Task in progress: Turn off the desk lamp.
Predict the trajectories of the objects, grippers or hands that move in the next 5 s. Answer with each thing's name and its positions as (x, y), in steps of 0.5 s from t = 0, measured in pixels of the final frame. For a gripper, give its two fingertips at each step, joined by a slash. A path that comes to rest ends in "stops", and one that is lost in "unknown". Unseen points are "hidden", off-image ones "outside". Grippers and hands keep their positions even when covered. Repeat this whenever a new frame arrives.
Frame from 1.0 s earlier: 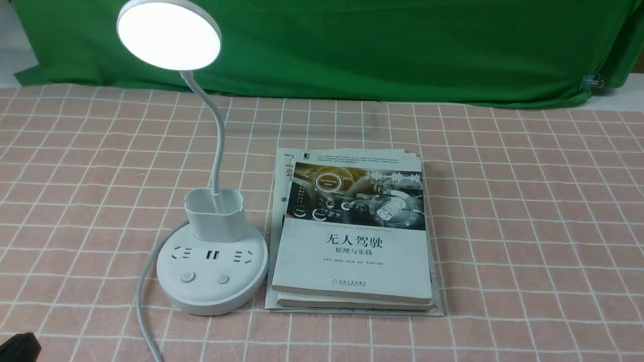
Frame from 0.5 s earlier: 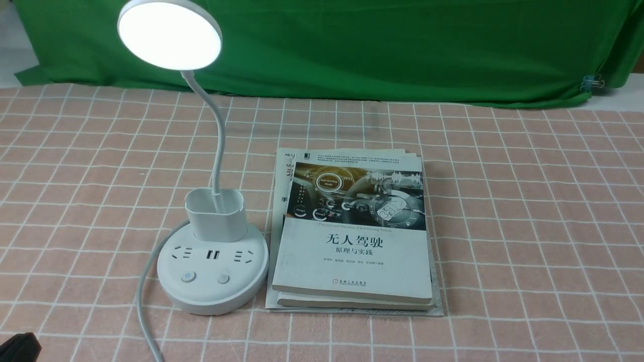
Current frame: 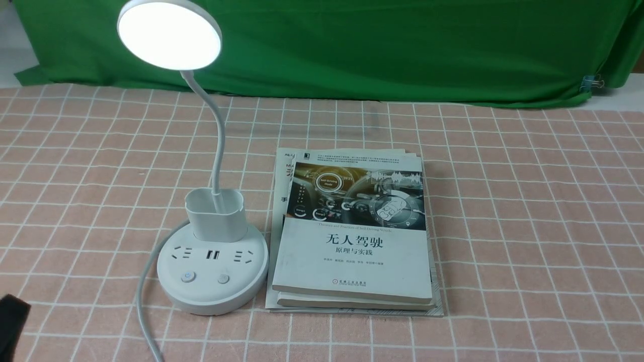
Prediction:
robot's left gripper: (1, 305)/(1, 305) outside (96, 297)/(96, 297) (208, 291)/(208, 291) (232, 266)/(232, 267) (232, 269)/(232, 270) (228, 268)/(228, 268) (218, 264)/(218, 264) (157, 251)/(158, 251) (138, 306)/(138, 306) (35, 295)/(35, 295)

